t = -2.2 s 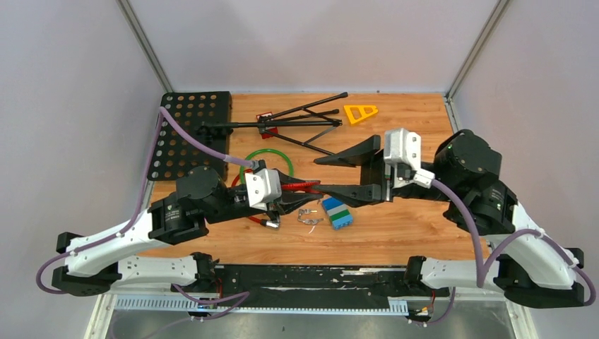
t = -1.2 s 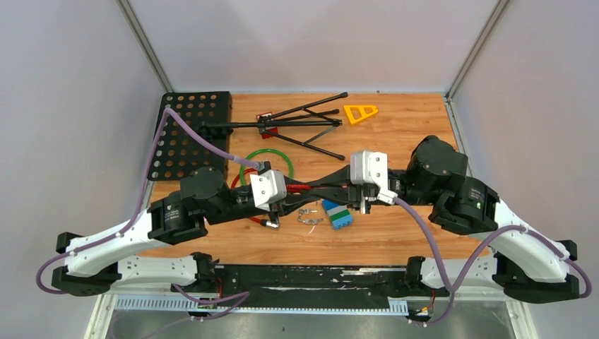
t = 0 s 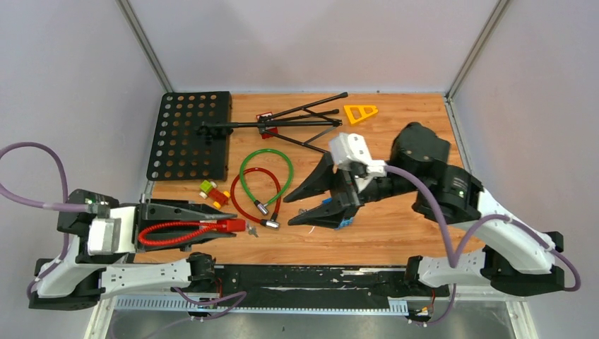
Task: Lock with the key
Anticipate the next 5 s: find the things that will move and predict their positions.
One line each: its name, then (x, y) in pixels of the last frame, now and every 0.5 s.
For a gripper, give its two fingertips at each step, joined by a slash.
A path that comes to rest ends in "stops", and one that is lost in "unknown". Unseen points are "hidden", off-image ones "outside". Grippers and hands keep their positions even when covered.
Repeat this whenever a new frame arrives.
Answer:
red cable padlock: (195, 231) (238, 257) (245, 265) (244, 267) (246, 265) (253, 253) (249, 199) (254, 202) (251, 218) (247, 234) (245, 241)
small silver padlock keys: (252, 229) (282, 241) (287, 245) (287, 245) hidden hidden hidden (298, 200) hidden hidden hidden
robot's left gripper: (239, 225)/(239, 232) (280, 249)/(279, 253) (280, 255)/(279, 259) (280, 256)/(279, 260) (283, 255)/(282, 259) (290, 239)/(289, 244) (284, 189)/(285, 194) (289, 194)/(290, 200) (289, 221)/(288, 227) (288, 231)/(287, 237) (285, 240)/(283, 246)
robot's right gripper: (288, 220)/(283, 200) (289, 243)/(282, 223) (290, 244)/(284, 227) (289, 250)/(283, 233) (286, 250)/(282, 239) (288, 235)/(287, 233) (285, 194)/(286, 191) (285, 200)/(289, 181) (290, 225)/(289, 213) (287, 234)/(285, 223) (283, 241)/(280, 228)

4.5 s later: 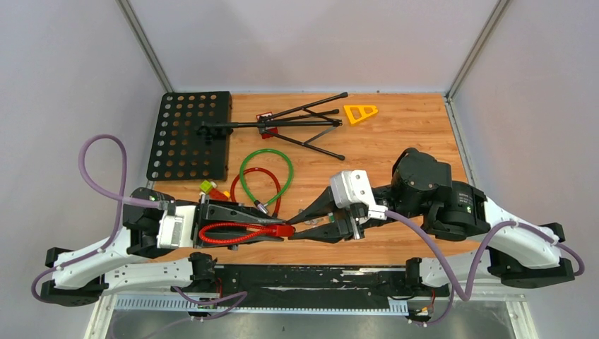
red cable padlock: (247, 233) (245, 241) (244, 242) (249, 217) (254, 178) (251, 156) (254, 162) (257, 170) (240, 189) (221, 208) (217, 226)
small silver padlock keys: hidden hidden hidden hidden hidden hidden hidden (301, 176) (288, 189) (273, 204) (270, 217)
robot's left gripper: (288, 231)/(287, 237) (285, 239)/(284, 245) (284, 247)/(282, 253) (288, 212)/(288, 218) (290, 166)/(291, 171) (286, 151)/(288, 156) (286, 151)/(288, 155) (291, 168)/(292, 172) (293, 181)/(294, 186) (267, 203)/(267, 210) (260, 217)/(260, 224)
robot's right gripper: (287, 234)/(285, 223) (283, 241)/(280, 228) (282, 245)/(279, 237) (286, 211)/(285, 203) (290, 167)/(292, 160) (287, 156)/(289, 153) (288, 156)/(290, 155) (301, 183)/(316, 153) (299, 185)/(306, 163) (304, 191)/(303, 172) (282, 181)/(278, 171)

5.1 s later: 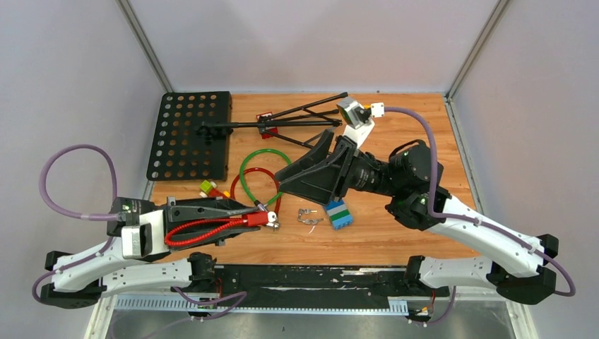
red cable padlock: (219, 228) (260, 192) (285, 185) (289, 189) (297, 195) (298, 193) hidden hidden (281, 175) (305, 157) (317, 141)
small silver padlock keys: (272, 219) hidden hidden (314, 226) (319, 232) (315, 226) hidden hidden hidden (282, 179) (276, 159)
robot's left gripper: (261, 218)/(262, 224) (283, 178)/(284, 183) (307, 189)/(309, 194) (309, 202)/(309, 206) (320, 209)/(321, 210) (319, 211)/(319, 213) (302, 190)/(304, 193) (300, 193)/(302, 196) (287, 173)/(305, 199) (261, 159)/(279, 184) (266, 148)/(279, 180)
robot's right gripper: (279, 182)/(275, 173) (297, 178)/(299, 156) (307, 197)/(306, 174) (319, 183)/(321, 169) (306, 191)/(306, 180) (306, 179)/(308, 164) (289, 180)/(290, 158) (282, 170)/(282, 155) (284, 159)/(285, 157) (314, 138)/(316, 135) (336, 125)/(337, 124)

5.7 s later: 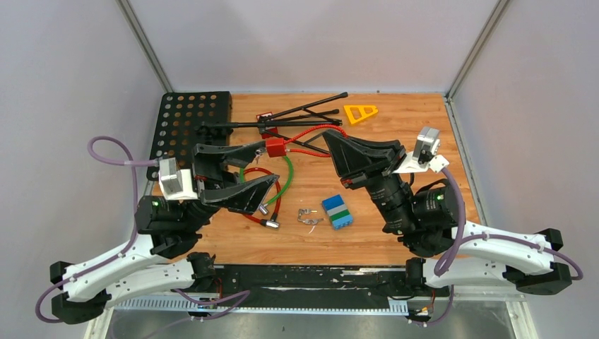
red cable padlock: (303, 141) (301, 148) (305, 145) (301, 145) (297, 145) (292, 139) (287, 131) (291, 132) (298, 139) (298, 144) (311, 175)
robot's left gripper: (271, 144)/(280, 173) (282, 149)/(286, 159) (284, 150)/(285, 154) (271, 147)/(272, 151) (271, 151)/(272, 157) (275, 152)/(277, 158) (268, 146)/(269, 152) (269, 142)/(271, 148) (282, 150)/(284, 155) (277, 148)/(280, 153) (292, 173)/(294, 179)
robot's right gripper: (325, 132)/(327, 130) (321, 136)/(323, 135) (320, 142)/(328, 134) (309, 150)/(315, 143) (296, 153)/(299, 146) (297, 146)/(297, 145) (282, 139)/(283, 138) (277, 136)/(278, 135) (286, 165)/(297, 151) (323, 179)/(335, 159) (330, 193)/(339, 163)

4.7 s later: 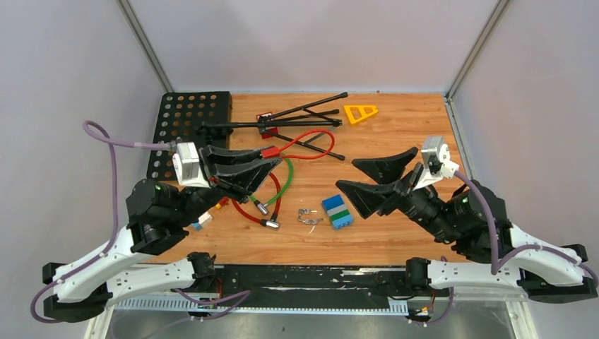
red cable padlock: (298, 146) (318, 190) hidden hidden hidden (309, 194) (302, 195) (300, 196) (299, 194) (297, 193) (289, 183)
robot's left gripper: (280, 151)/(283, 156) (302, 183)/(303, 189) (302, 197)/(303, 203) (301, 202)/(302, 208) (300, 191)/(302, 211) (276, 168)/(285, 204) (297, 167)/(302, 187) (305, 171)/(307, 187) (308, 175)/(309, 186) (314, 180)/(314, 185) (301, 175)/(303, 181)
robot's right gripper: (335, 182)/(350, 162) (310, 198)/(316, 169) (307, 209)/(308, 186) (313, 204)/(314, 189) (310, 198)/(310, 196) (309, 189)/(310, 186) (301, 189)/(302, 187) (298, 191)/(299, 189) (297, 190)/(297, 188) (296, 192)/(297, 190) (306, 200)/(313, 181)

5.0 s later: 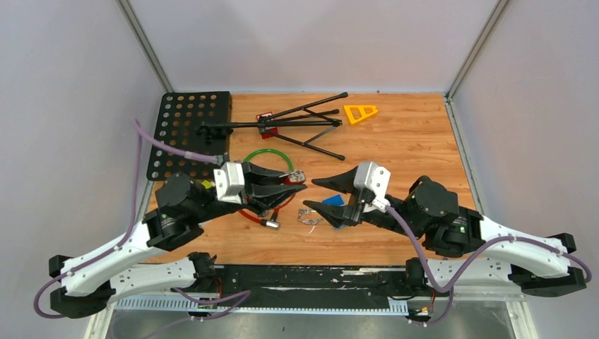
red cable padlock: (290, 184) (266, 172) (275, 180) (275, 180) (275, 181) (275, 181) (278, 187) (285, 197) (285, 201) (284, 204) (283, 207)
small silver padlock keys: (297, 176) (272, 163) (281, 172) (282, 174) (282, 173) (282, 173) (286, 182) (293, 196) (293, 200) (293, 202) (292, 205)
robot's left gripper: (304, 177)/(306, 183) (276, 158)/(278, 163) (285, 169)/(286, 174) (286, 171)/(288, 176) (286, 172)/(287, 178) (285, 173)/(287, 178) (288, 185)/(289, 190) (297, 198)/(297, 204) (295, 210)/(294, 216) (295, 212)/(294, 218) (294, 205)/(294, 211)
robot's right gripper: (304, 200)/(311, 181) (300, 182)/(307, 174) (288, 173)/(295, 169) (286, 177)/(291, 175) (288, 176)/(289, 176) (288, 176)/(288, 176) (288, 187)/(288, 186) (296, 198)/(296, 196) (296, 209)/(296, 208) (298, 211)/(298, 210) (306, 209)/(306, 206)

